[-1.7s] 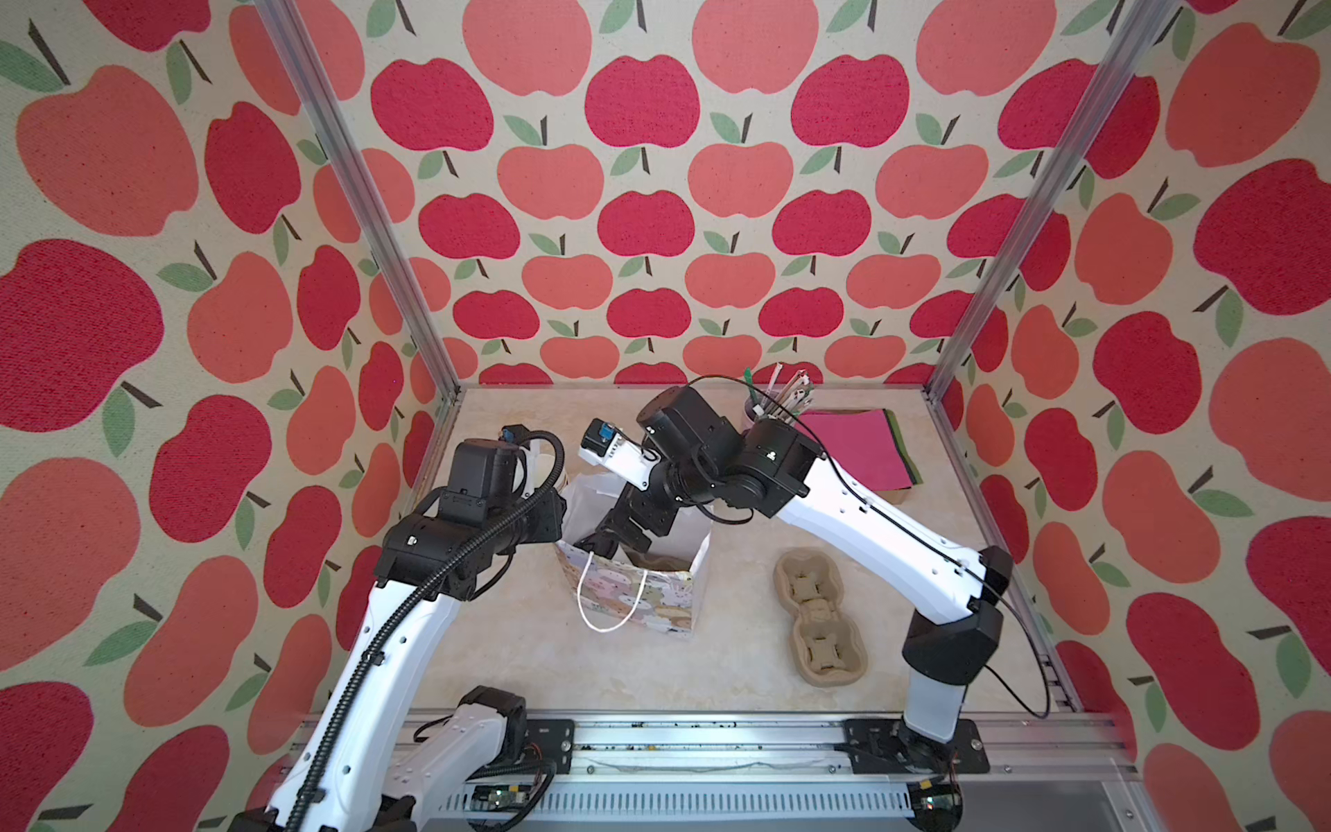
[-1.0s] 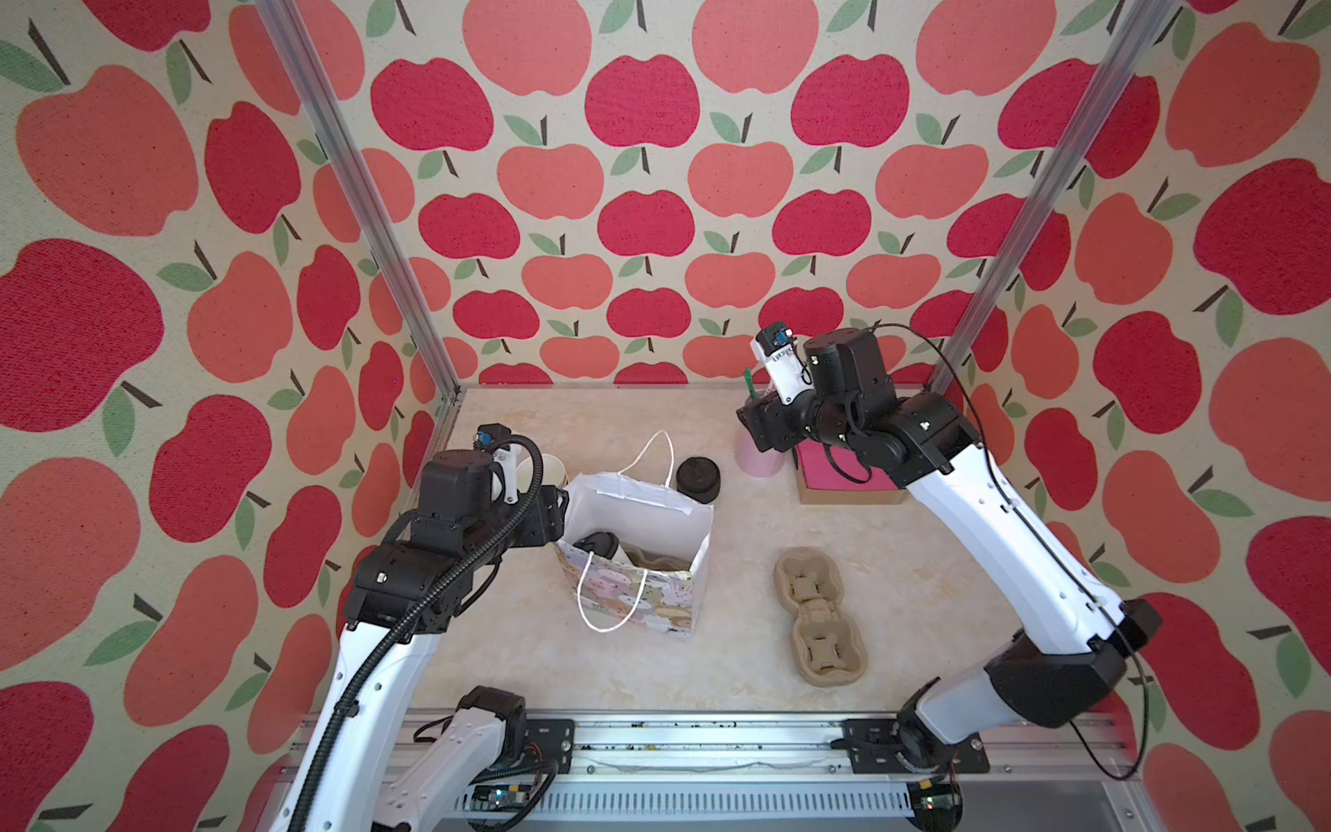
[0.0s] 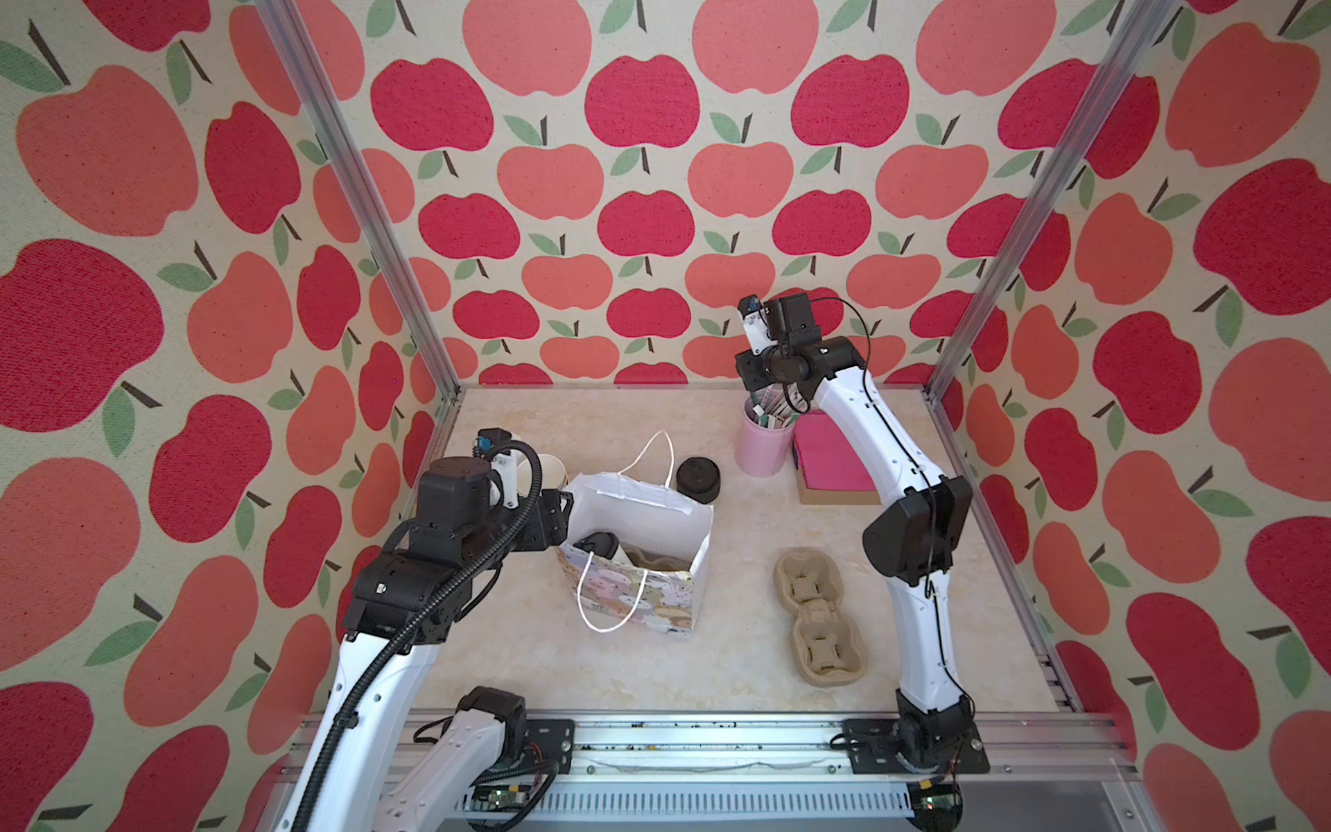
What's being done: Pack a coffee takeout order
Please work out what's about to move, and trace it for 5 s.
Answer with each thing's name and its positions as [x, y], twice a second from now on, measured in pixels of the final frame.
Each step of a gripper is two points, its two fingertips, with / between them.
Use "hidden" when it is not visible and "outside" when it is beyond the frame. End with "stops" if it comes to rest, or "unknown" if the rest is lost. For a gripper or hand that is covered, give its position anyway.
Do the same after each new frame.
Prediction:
green straw: [755, 410] [755, 410] [761, 387] [761, 345] [734, 347] [663, 420] [648, 481] [640, 520] [634, 539] stops
robot's right gripper: [738, 367]/[761, 358] [747, 368]/[748, 368] [762, 325]/[763, 325] [774, 292]/[775, 292] [770, 292]/[772, 291] [696, 362]/[697, 361] [653, 432]/[654, 430] [637, 474]/[638, 473] [626, 505]/[627, 504] [618, 517]/[624, 510] [603, 494]/[621, 471]

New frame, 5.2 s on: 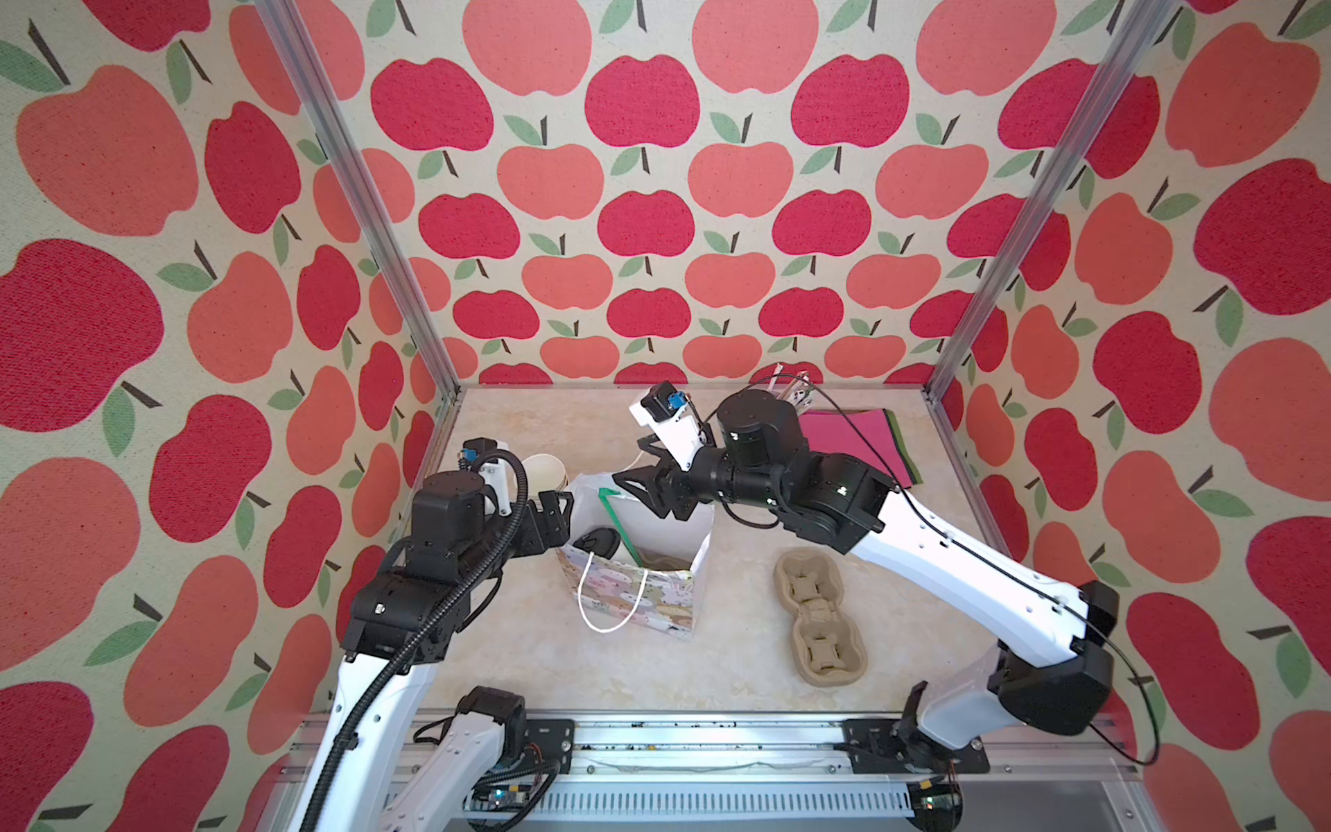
robot's right gripper: [615, 477]/[640, 445] [792, 418]/[836, 408] [902, 454]/[940, 470] [899, 464]/[925, 478] [893, 468]/[916, 480] [891, 472]/[913, 484] [891, 470]/[914, 482] [893, 474]/[910, 483] stops

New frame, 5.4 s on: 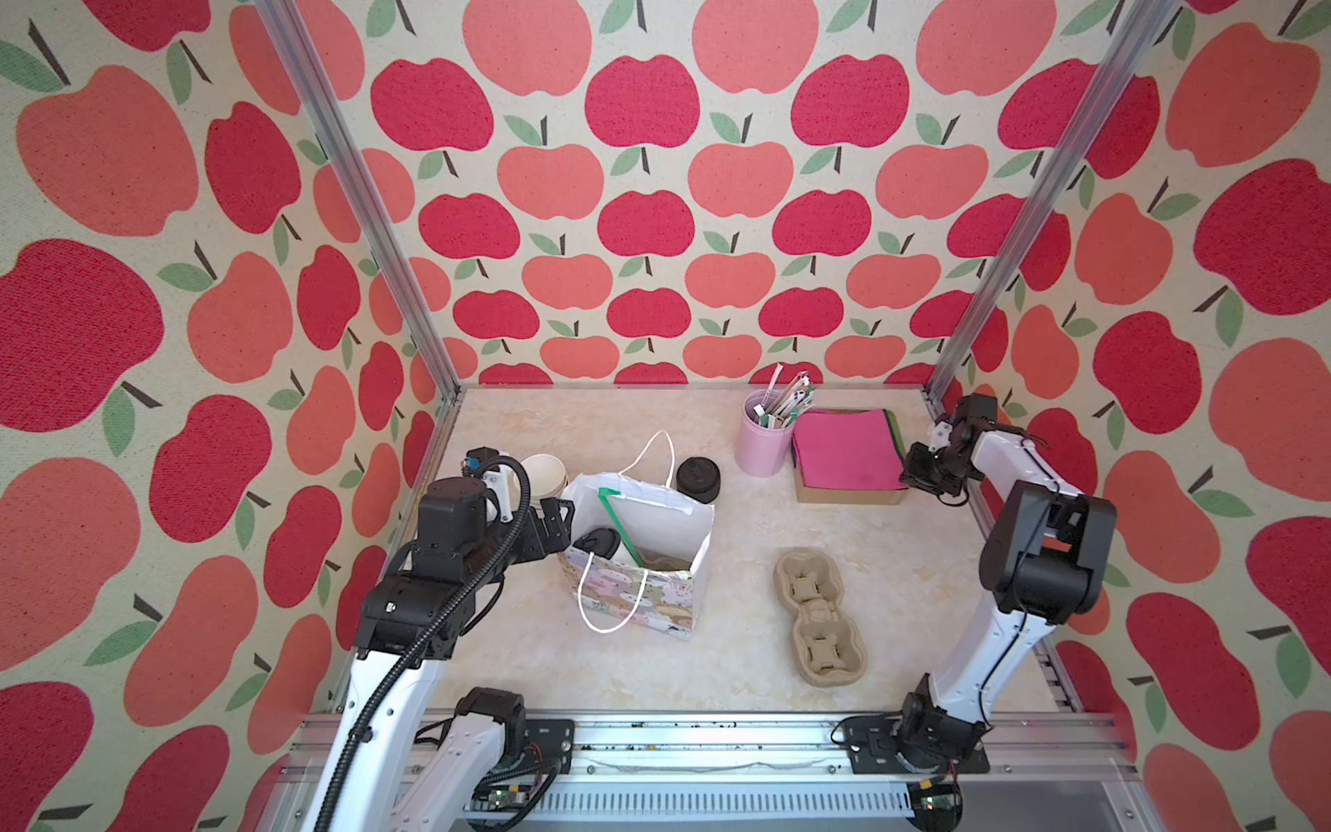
robot's right gripper: [901, 478]/[911, 483] [903, 477]/[910, 481] [902, 475]/[911, 480] [900, 480]/[908, 484] [901, 480]/[907, 484] [899, 474]/[909, 479] [899, 475]/[909, 480] [898, 478]/[907, 482] [899, 482]/[901, 483] [899, 474]/[900, 475] [856, 452]/[857, 452]

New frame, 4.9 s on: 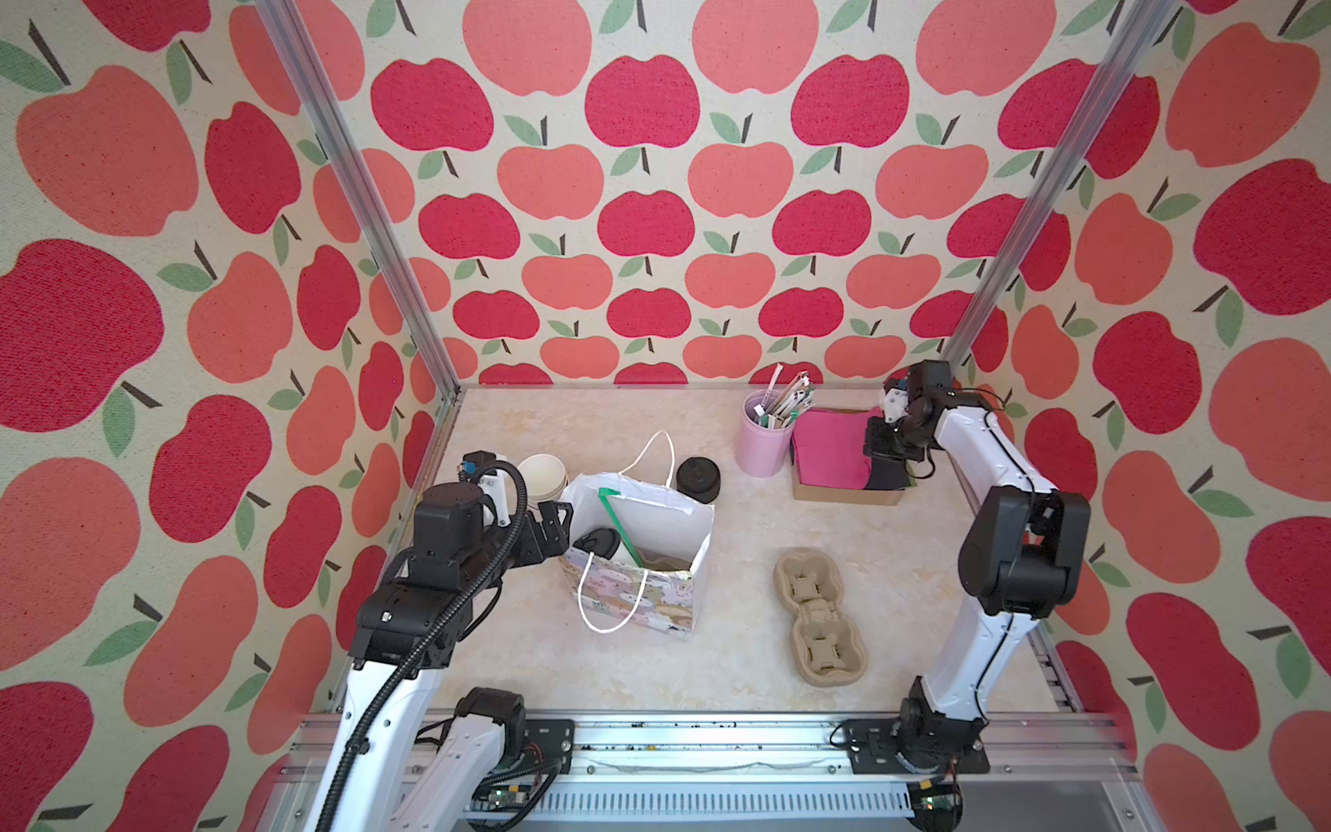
pink napkin: [836, 449] [826, 449] [819, 443] [813, 439] [813, 440] [818, 444] [824, 447] [824, 447] [824, 447] [832, 435] [861, 401]
robot's right gripper: [868, 451]/[869, 452] [825, 460]/[826, 460] [809, 467]/[810, 467] [797, 475]/[803, 476] [798, 471]/[814, 474] [853, 440]/[876, 450] [840, 447]/[855, 457] [836, 447]/[846, 453] [837, 450]/[838, 450] [845, 430]/[846, 430] [869, 394]/[870, 395]

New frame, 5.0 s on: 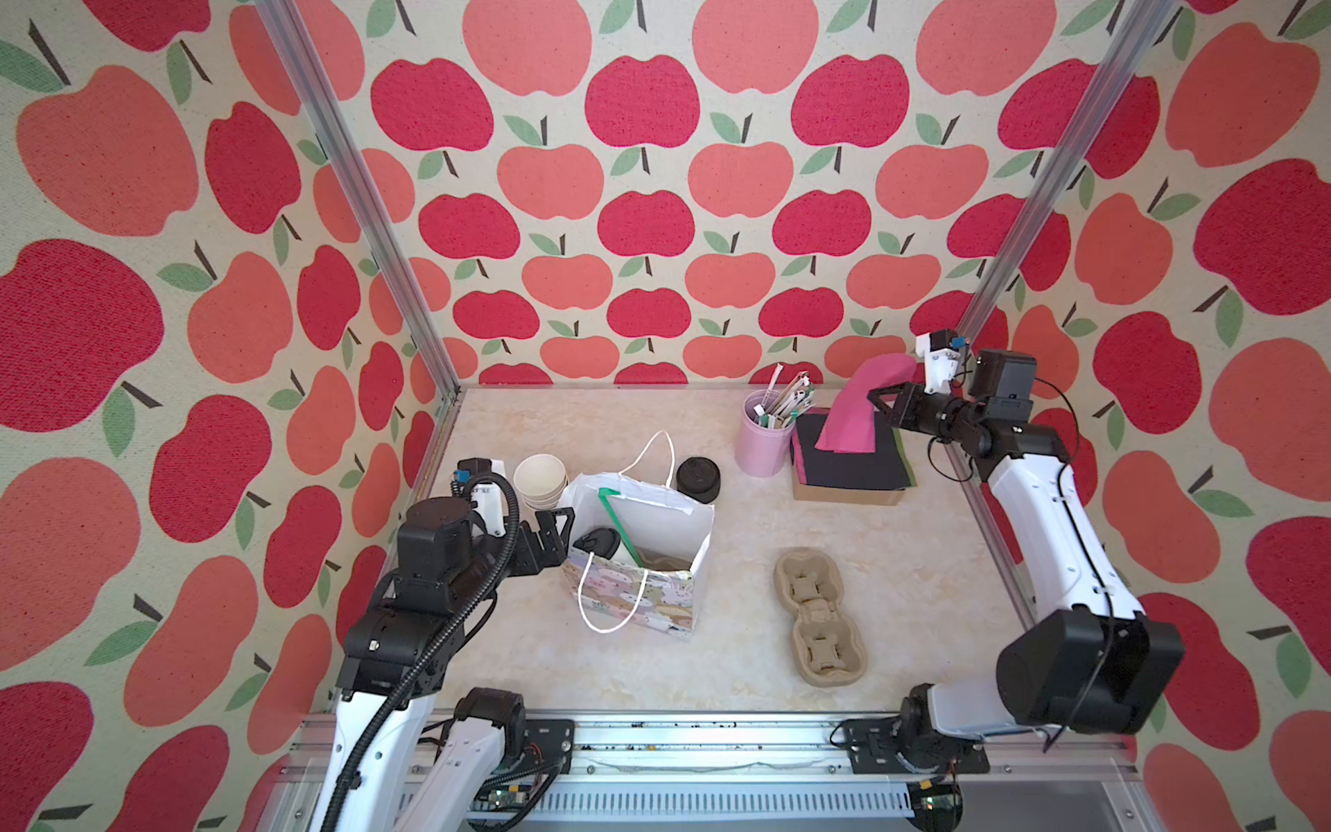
pink napkin: [861, 401] [794, 427] [757, 464] [753, 478] [750, 492] [747, 505] [748, 498] [746, 490] [722, 483] [679, 493] [634, 515]
robot's left gripper: [518, 519]/[572, 512] [555, 468]/[602, 478] [648, 437]/[690, 485] [718, 442]/[736, 509] [742, 444]/[754, 511] [758, 455]/[763, 512] [760, 477]/[762, 505] [762, 486]/[762, 488] [737, 471]/[737, 474] [661, 498]/[661, 500] [636, 504]/[636, 507]
robot's right gripper: [869, 394]/[870, 395] [803, 422]/[803, 422] [768, 452]/[769, 452] [764, 467]/[765, 467] [748, 477]/[749, 477] [744, 478]/[744, 477] [743, 480]/[743, 479] [750, 478]/[752, 474] [770, 483]/[795, 453] [782, 536]/[818, 517] [786, 552]/[824, 533]

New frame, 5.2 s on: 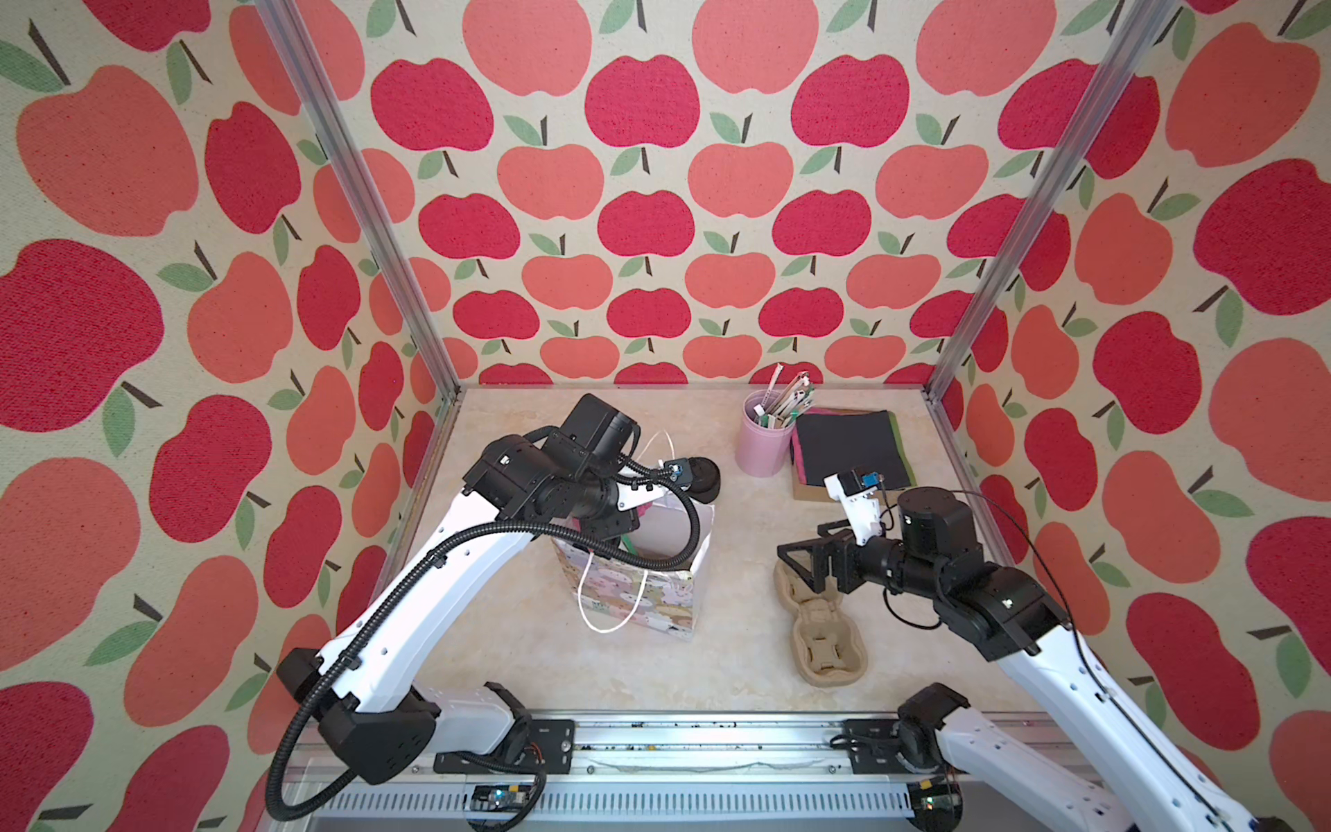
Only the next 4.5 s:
pink napkin: [616, 524] [611, 539] [639, 549] [662, 558] stops
robot's left gripper: [630, 503]/[630, 506] [624, 525]/[624, 527] [625, 505]/[640, 542] [591, 443]/[635, 492] [459, 456]/[523, 452] [438, 524]/[483, 492] [432, 531]/[476, 499] [454, 497]/[505, 478] [461, 518]/[511, 501] [482, 504]/[532, 493]
robot's right gripper: [779, 550]/[818, 531] [770, 553]/[807, 534] [768, 549]/[805, 529] [767, 538]/[804, 515] [819, 490]/[872, 481] [885, 515]/[938, 532] [873, 511]/[923, 522] [858, 493]/[907, 496] [847, 492]/[896, 490] [848, 492]/[896, 490]

